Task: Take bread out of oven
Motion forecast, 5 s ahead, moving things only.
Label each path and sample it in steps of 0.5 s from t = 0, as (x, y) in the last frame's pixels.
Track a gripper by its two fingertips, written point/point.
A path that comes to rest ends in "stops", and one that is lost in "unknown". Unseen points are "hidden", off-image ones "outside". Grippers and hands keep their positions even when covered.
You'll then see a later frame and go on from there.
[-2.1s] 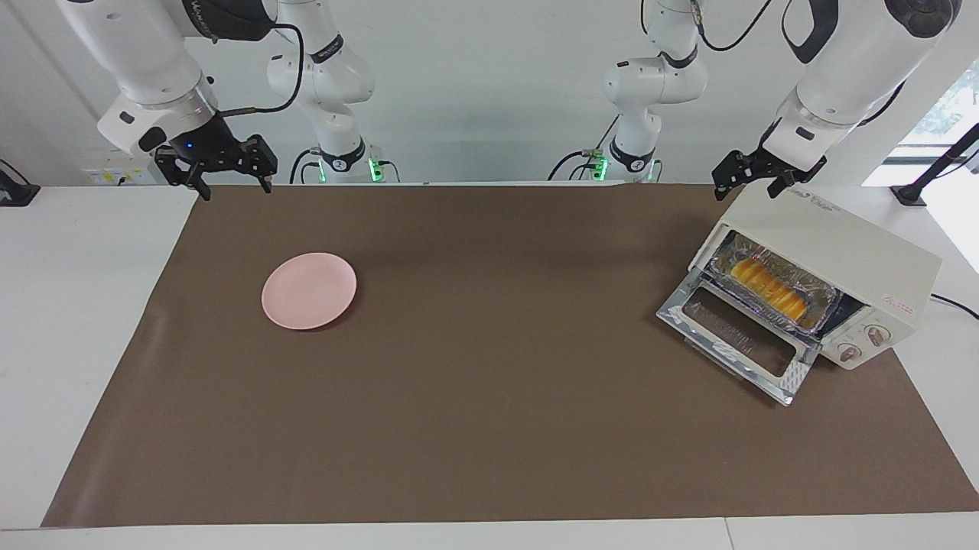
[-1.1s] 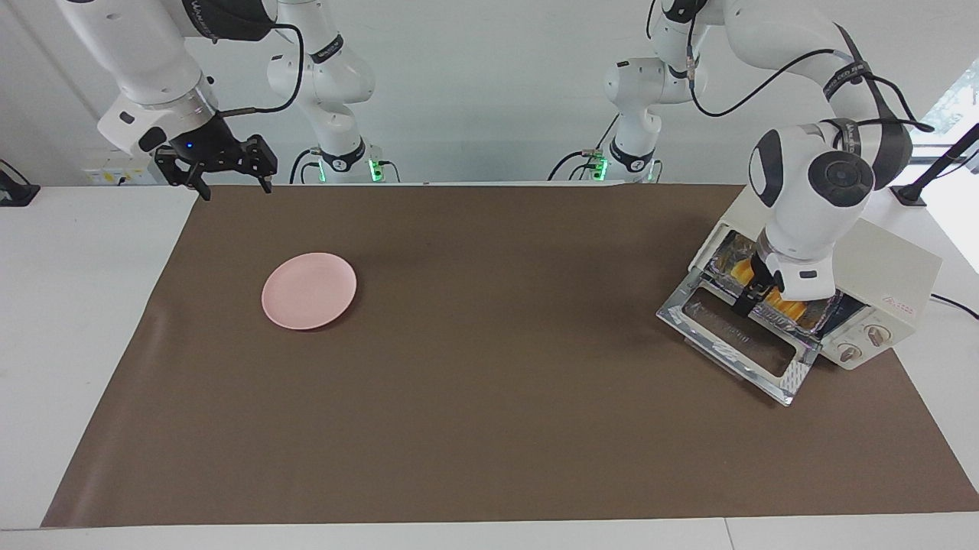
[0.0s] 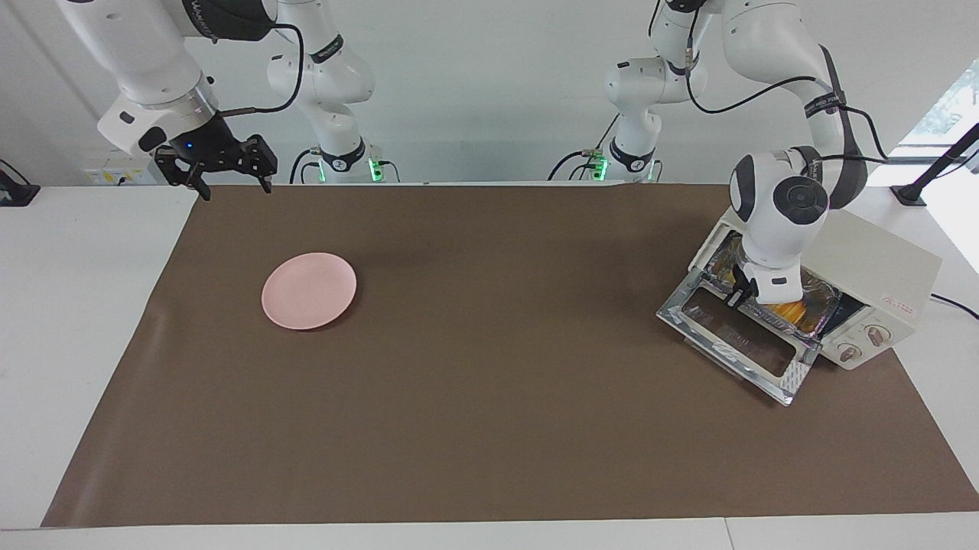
yellow ridged bread: (769, 289) (726, 324) (562, 327) (523, 321) stops
foil tray: (773, 284) (734, 319) (573, 319) (534, 315) stops
robot's left gripper: (738, 307)/(743, 301) (697, 322)/(697, 321) (531, 318)/(532, 318) (500, 311)/(501, 311) (498, 315)/(528, 307) (674, 272)/(719, 257) (728, 202)/(775, 193) (721, 193)/(768, 185) (720, 206)/(767, 197) stops
robot's right gripper: (210, 196)/(266, 189) (210, 196)/(266, 189) (210, 196)/(266, 189) (210, 196)/(266, 189) (210, 196)/(266, 189) (207, 195)/(263, 189) (222, 199)/(278, 192) (361, 243)/(411, 241) (456, 286)/(500, 288) (472, 324)/(514, 328) (479, 334)/(503, 336)

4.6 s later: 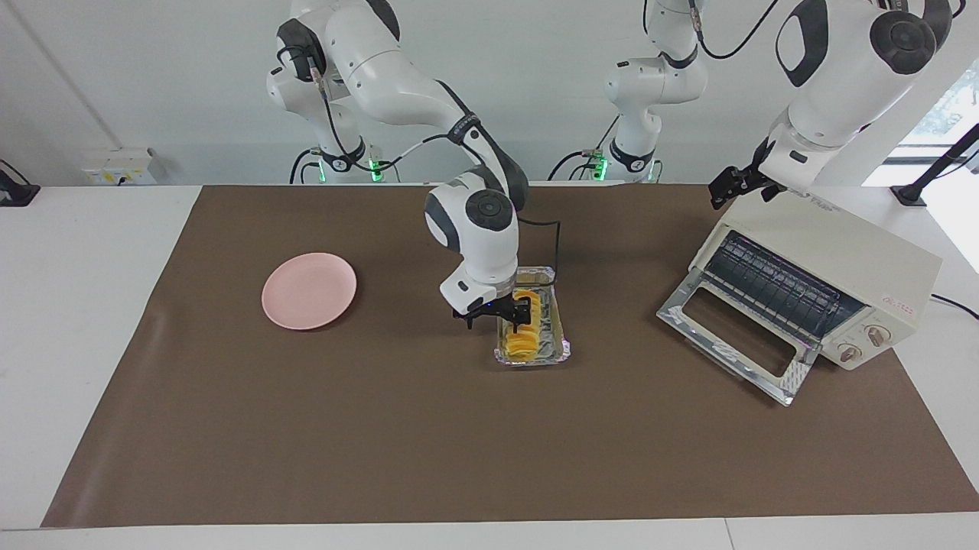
yellow ridged bread: (523, 324) (521, 325) (516, 327) (466, 340) (363, 369) (317, 383) (314, 389) (315, 391) (315, 391) (317, 395) (310, 376)
foil tray: (529, 316) (527, 317) (522, 320) (471, 334) (363, 360) (314, 378) stops
robot's right gripper: (472, 326)/(513, 330) (483, 334)/(499, 336) (490, 337)/(491, 337) (415, 357)/(415, 357) (303, 393)/(304, 393) (283, 409)/(284, 409) (277, 412)/(289, 410) (262, 385)/(311, 377) (295, 390)/(342, 382) (305, 390)/(331, 386) (313, 390)/(318, 389)

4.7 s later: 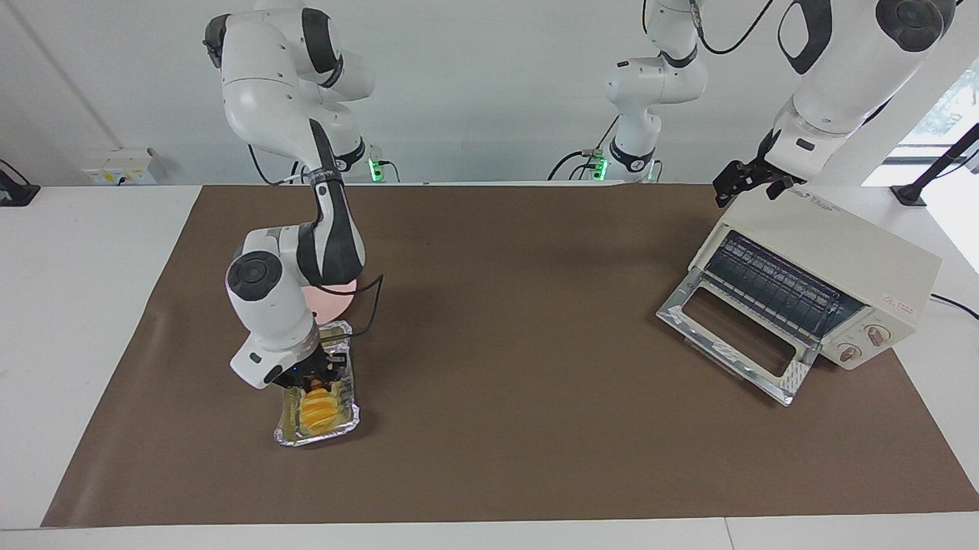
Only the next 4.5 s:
yellow ridged bread: (318, 397) (306, 365) (295, 332) (300, 298) (312, 293) stops
robot's right gripper: (312, 391)/(325, 389) (307, 385)/(313, 384) (290, 327)/(296, 326) (296, 287)/(302, 286) (312, 291)/(317, 290) (309, 292)/(323, 290) (283, 279)/(327, 275) (234, 235)/(286, 227) (207, 176)/(263, 167) (189, 190)/(247, 182)

